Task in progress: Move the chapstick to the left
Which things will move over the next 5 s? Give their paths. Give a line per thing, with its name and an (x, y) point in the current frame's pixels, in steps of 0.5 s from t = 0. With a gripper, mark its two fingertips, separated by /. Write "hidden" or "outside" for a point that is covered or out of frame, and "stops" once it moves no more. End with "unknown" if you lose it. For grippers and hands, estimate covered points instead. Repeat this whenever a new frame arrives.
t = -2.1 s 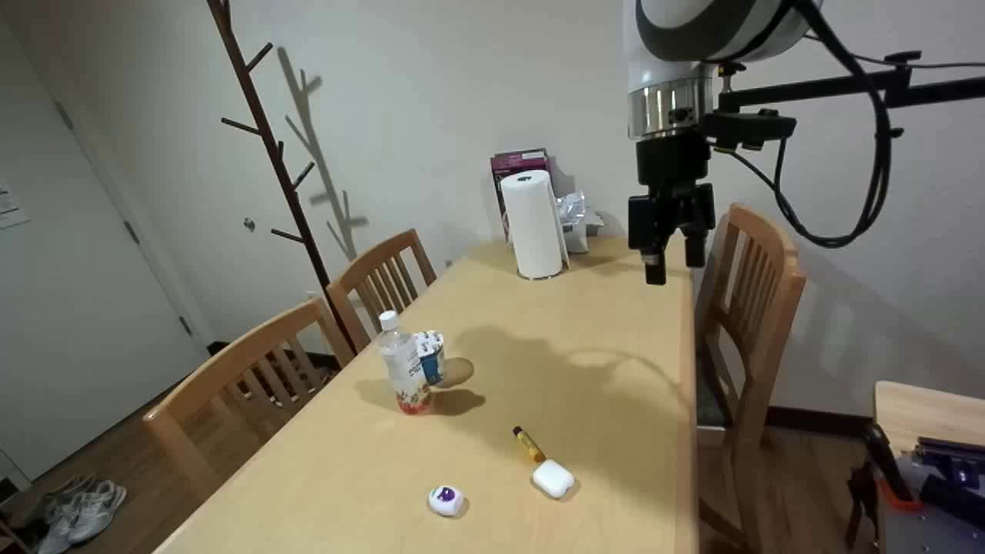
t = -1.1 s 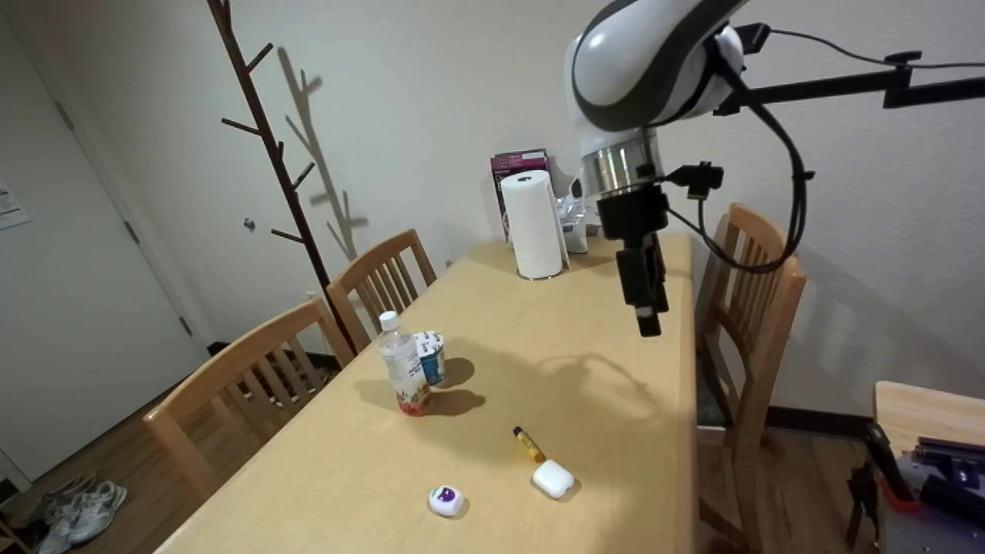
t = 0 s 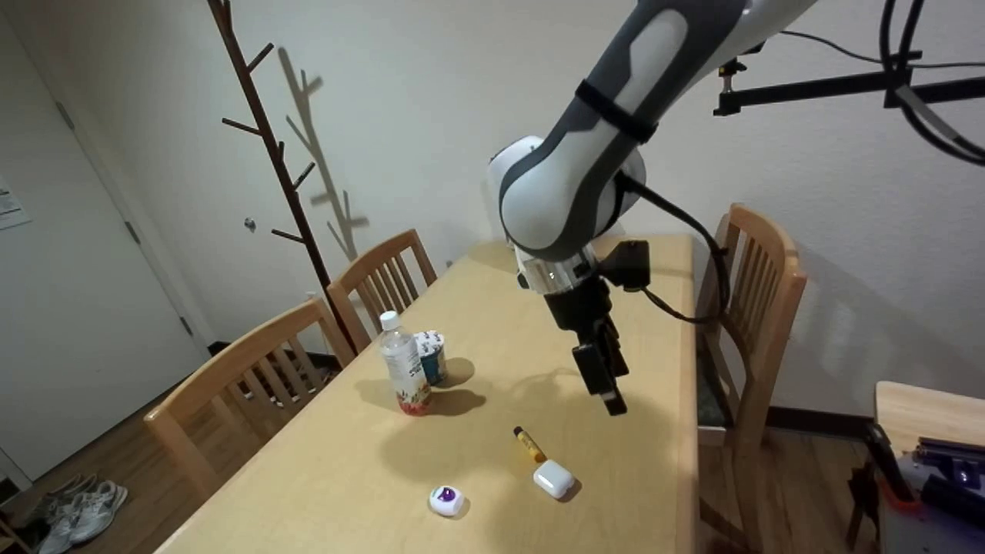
gripper: (625, 374)/(621, 409) (589, 392)/(589, 440) (568, 401)/(555, 448) (568, 417)/(544, 461) (571, 408)/(545, 454) (549, 404)/(513, 441) (550, 406)/(512, 439) (549, 400)/(504, 426) (549, 422)/(503, 446) (562, 430)/(515, 452) (555, 438)/(526, 453)

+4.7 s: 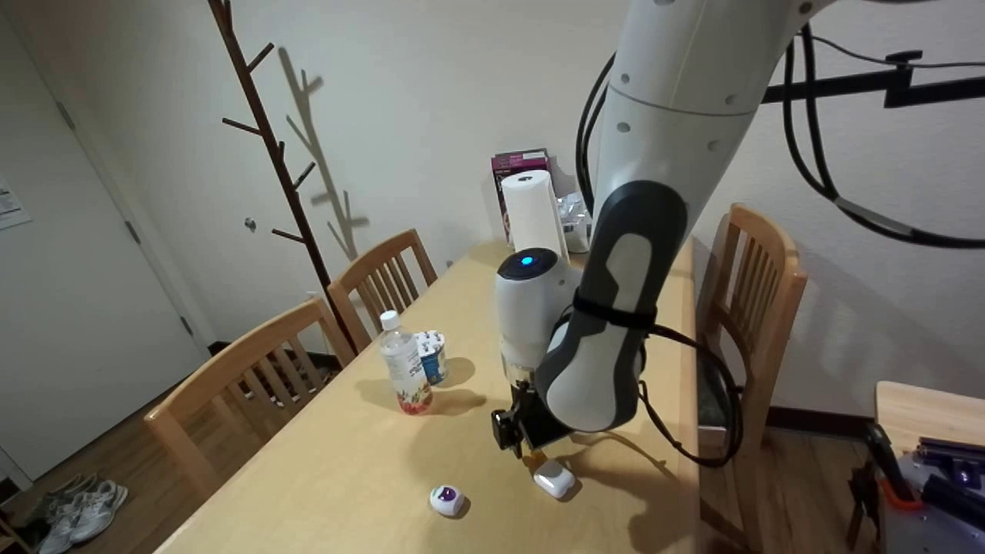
yellow chapstick tube: (529, 445) (529, 444) (529, 444) (515, 451) (472, 475) (429, 499) (432, 507) (439, 515) hidden hidden hidden
gripper: (564, 430)/(519, 451) (551, 438)/(529, 450) (543, 439)/(535, 444) (511, 435)/(505, 443) (427, 448)/(422, 460) (429, 492)/(427, 505) (452, 504)/(450, 517) (444, 507)/(442, 520) (438, 523)/(436, 536) (439, 502)/(434, 543) (441, 489)/outside

